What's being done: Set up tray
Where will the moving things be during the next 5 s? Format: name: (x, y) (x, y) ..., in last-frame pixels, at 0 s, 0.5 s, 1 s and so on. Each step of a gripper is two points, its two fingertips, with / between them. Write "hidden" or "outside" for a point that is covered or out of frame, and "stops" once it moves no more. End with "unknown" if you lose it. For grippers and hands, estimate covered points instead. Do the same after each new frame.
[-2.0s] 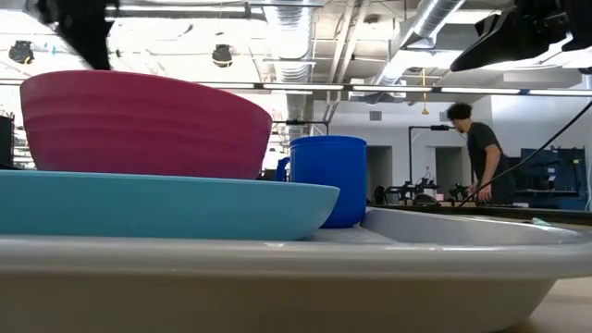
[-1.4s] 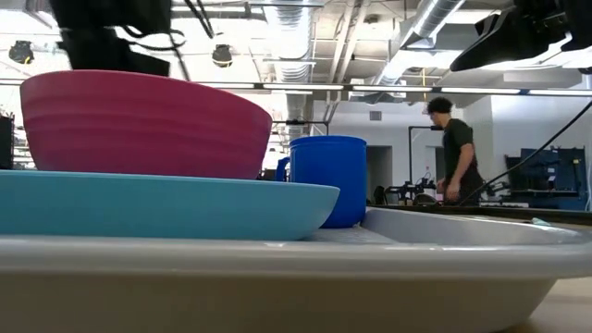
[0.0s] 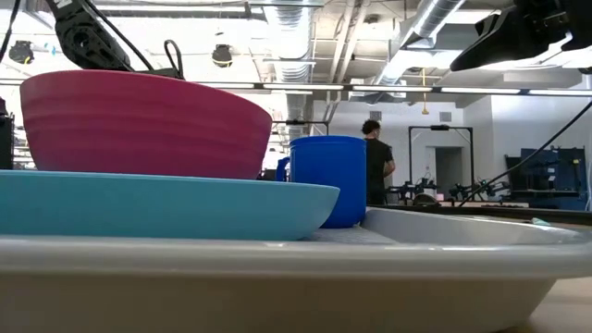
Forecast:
pink bowl: (145, 127) (145, 127) (145, 127) (145, 127) (145, 127) (145, 127) (145, 127) (146, 127) (154, 127) (176, 125) (176, 125)
robot's left gripper: (131, 218)/(135, 219) (133, 196)/(133, 196) (139, 195)/(141, 196) (144, 196)/(153, 204) (141, 213)/(154, 219) (136, 216)/(137, 217) (135, 175)/(135, 175) (33, 137)/(33, 137) outside outside outside

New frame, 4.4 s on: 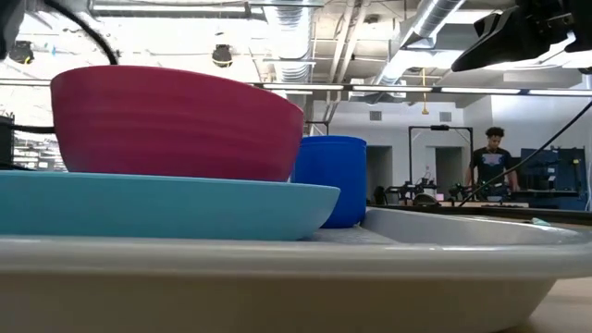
knife with mint green handle: (449, 218) (449, 218) (449, 218) (449, 218) (449, 218) (449, 218) (451, 218) (453, 218) (438, 167) (372, 19) hidden
robot's left gripper: outside outside outside (257, 26)/(259, 21) (307, 61)/(310, 60) (307, 82)/(314, 79) (308, 73)/(315, 69) (311, 43)/(319, 35) outside outside outside
robot's right gripper: (453, 68)/(453, 68) (453, 68)/(453, 68) (452, 70)/(450, 70) (454, 97)/(448, 100) (424, 177)/(427, 177) (408, 210)/(413, 211) (408, 230)/(415, 228) (416, 220)/(419, 219) (409, 165)/(412, 166) (353, 19)/(354, 23) outside/(276, 2)

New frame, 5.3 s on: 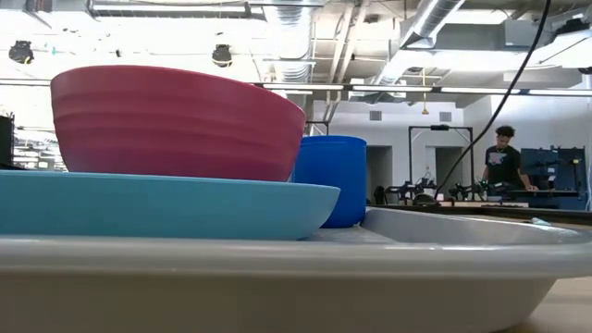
knife with mint green handle: hidden hidden hidden hidden hidden (222, 21) (160, 17) hidden hidden hidden hidden
robot's right gripper: outside outside outside outside outside outside outside outside outside outside outside/(296, 2)

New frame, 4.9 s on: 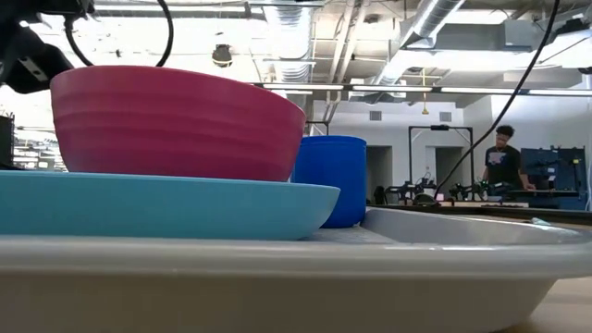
gray tray: (287, 273) (287, 273) (287, 273) (287, 273) (285, 272) (270, 269) (259, 265) stops
robot's left gripper: outside (41, 132)/(37, 130) (52, 170)/(38, 166) (37, 165)/(22, 159) outside outside outside outside outside outside outside
robot's right gripper: outside (294, 5)/(300, 8) (301, 22)/(307, 25) (302, 24)/(308, 26) (307, 22)/(312, 23) (307, 22)/(312, 23) (305, 26)/(310, 27) (305, 25)/(310, 27) (305, 25)/(310, 27) (305, 25)/(310, 27) outside

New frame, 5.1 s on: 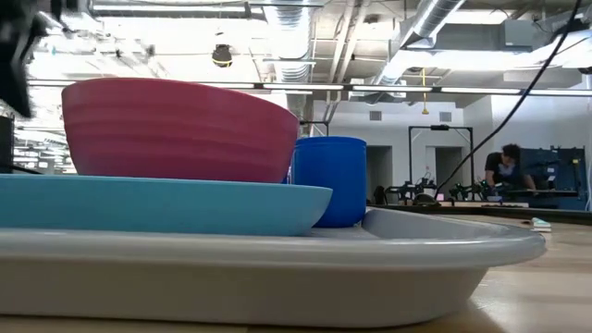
robot's left gripper: (22, 123)/(22, 123) (151, 8)/(151, 7) (193, 29)/(197, 28) (202, 34)/(206, 34) stops

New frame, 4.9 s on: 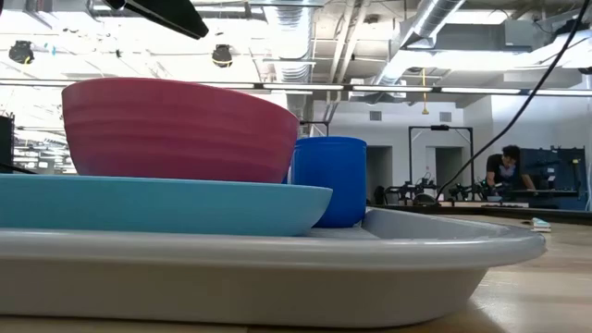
metal fork: hidden hidden hidden (541, 121) (435, 65) (415, 59) (397, 68) (398, 65) (399, 64) (400, 63) (408, 61)
robot's left gripper: (202, 37)/(207, 36) (202, 37)/(206, 37) (202, 37)/(206, 37) (218, 41)/(224, 36) (317, 13)/(328, 4) (359, 18)/(371, 7) (366, 25)/(377, 16) (366, 23)/(376, 15) (374, 19)/(375, 19) (393, 9)/(395, 8) (349, 27)/(364, 23)
robot's right gripper: outside outside outside (582, 165)/(583, 165) (414, 40)/(414, 40) (393, 35)/(394, 35) (379, 47)/(379, 47) (379, 44)/(379, 44) (377, 45)/(378, 45) (379, 45)/(380, 45) (387, 39)/(388, 39)

